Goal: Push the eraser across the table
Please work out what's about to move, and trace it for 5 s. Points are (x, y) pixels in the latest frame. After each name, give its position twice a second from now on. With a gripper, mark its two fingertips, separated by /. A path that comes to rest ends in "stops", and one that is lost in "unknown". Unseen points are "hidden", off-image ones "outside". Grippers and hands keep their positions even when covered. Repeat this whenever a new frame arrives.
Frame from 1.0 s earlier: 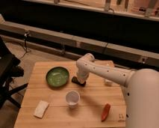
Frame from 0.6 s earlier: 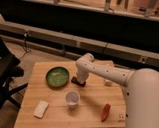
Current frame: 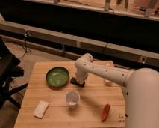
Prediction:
black eraser: (78, 82) (77, 82) (77, 83) (76, 83) (76, 84) (75, 84) (74, 85) stops
robot's right gripper: (80, 84)/(79, 83) (80, 84)/(79, 83) (79, 84)/(79, 84) (79, 84)/(78, 84) (78, 85)/(77, 84) (78, 85)/(77, 85) (77, 86)/(76, 85) (77, 86)/(76, 86) (76, 86)/(75, 86) (75, 87)/(74, 86) (74, 87)/(74, 87)

